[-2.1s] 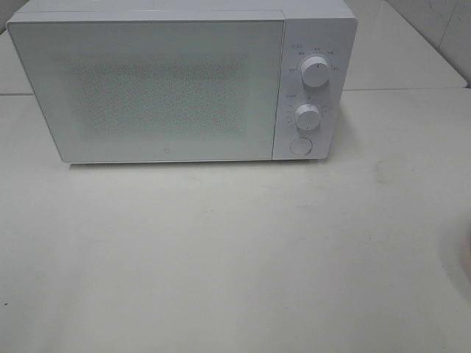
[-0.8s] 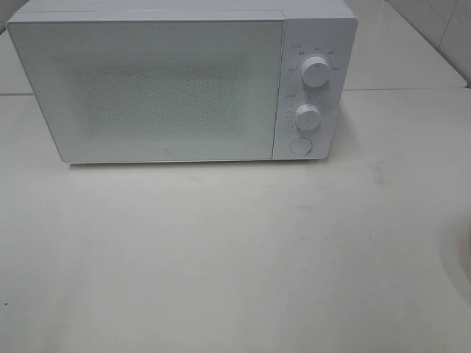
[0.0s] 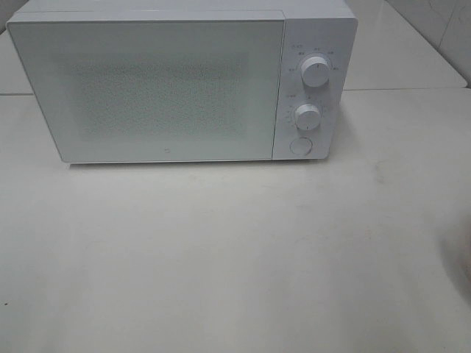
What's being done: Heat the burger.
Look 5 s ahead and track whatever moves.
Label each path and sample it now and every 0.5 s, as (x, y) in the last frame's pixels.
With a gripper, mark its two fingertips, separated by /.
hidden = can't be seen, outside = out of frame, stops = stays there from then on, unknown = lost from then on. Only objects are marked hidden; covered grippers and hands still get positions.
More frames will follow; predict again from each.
black robot gripper: outside outside (420, 94)/(425, 90) (372, 107)/(377, 103) (332, 125)/(338, 122) (321, 138)/(327, 136) (320, 145)/(326, 144) (327, 153)/(330, 157) (326, 167)/(328, 171) (325, 180)/(325, 185) (314, 165)/(315, 171)

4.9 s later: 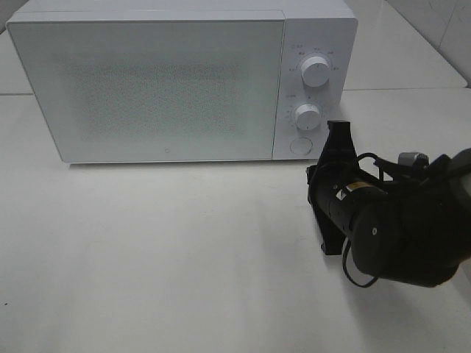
white microwave door: (153, 90) (153, 90) (153, 90) (153, 90) (153, 90) (153, 104) (119, 147) (85, 170) stops
black robot gripper: (316, 169)/(316, 174) (306, 151)/(307, 156) (301, 145)/(302, 150) (301, 143)/(302, 149) (298, 143)/(299, 149) (297, 141)/(298, 146) (298, 141)/(298, 146) (300, 142)/(301, 147) (297, 160)/(299, 165) (295, 191)/(300, 195) (320, 215)/(326, 217)

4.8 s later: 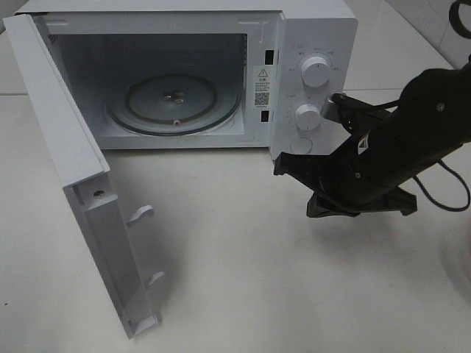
black robot gripper: (309, 214)/(315, 215) (336, 218)/(342, 218) (363, 221)/(368, 222) (393, 240)/(404, 238) (425, 261)/(441, 258) (448, 280)/(470, 275) (454, 283)/(470, 278) (470, 275)/(470, 271) (470, 265)/(470, 262) (470, 256)/(470, 254) (470, 244)/(470, 244)

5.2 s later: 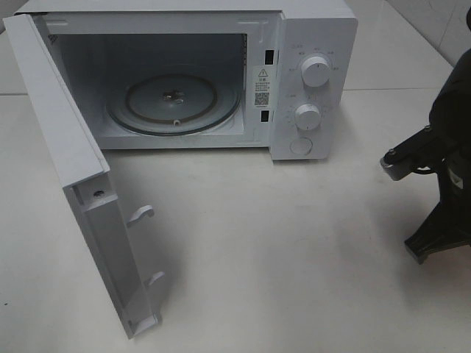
pink plate: hidden hidden hidden (370, 192) (331, 198) (302, 201) (267, 197) (241, 182) (229, 170) (211, 170) (197, 160)
burger with lettuce and cheese: hidden hidden hidden (374, 159) (325, 161) (288, 162) (250, 159) (215, 146) (204, 135) (186, 137) (175, 127)
black robot gripper: (470, 240)/(470, 240) (441, 237)/(442, 240) (411, 234)/(412, 241) (381, 232)/(383, 242) (355, 237)/(356, 246) (335, 238)/(336, 248) (308, 226)/(310, 236) (288, 204)/(290, 213) (281, 189)/(283, 199) (266, 185)/(268, 194) (251, 173)/(252, 182)

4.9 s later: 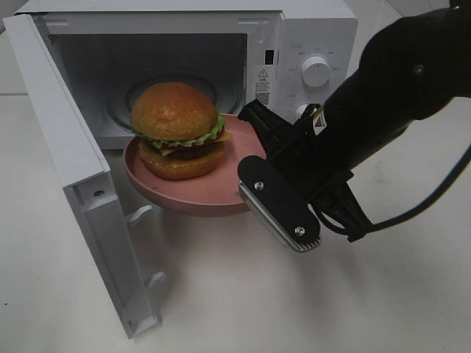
pink plate: (200, 164) (185, 146) (171, 127) (156, 109) (157, 99) (158, 89) (166, 89) stops
burger with lettuce and cheese: (177, 131) (165, 113) (153, 95) (141, 76) (144, 70) (147, 63) (154, 63) (157, 65) stops
black robot gripper: (255, 176)/(256, 186) (235, 157)/(236, 165) (215, 137)/(217, 145) (196, 117)/(197, 124) (190, 109)/(192, 116) (184, 100)/(186, 107) (189, 100)/(190, 106) (192, 97)/(194, 112) (194, 91)/(195, 120) (208, 92)/(214, 140) (230, 98)/(236, 157)

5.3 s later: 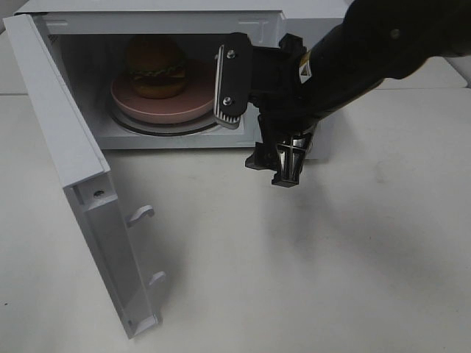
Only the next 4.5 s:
black robot gripper: (247, 103)/(249, 163) (315, 140)/(312, 193) (403, 195)/(394, 241) outside outside outside outside outside outside outside

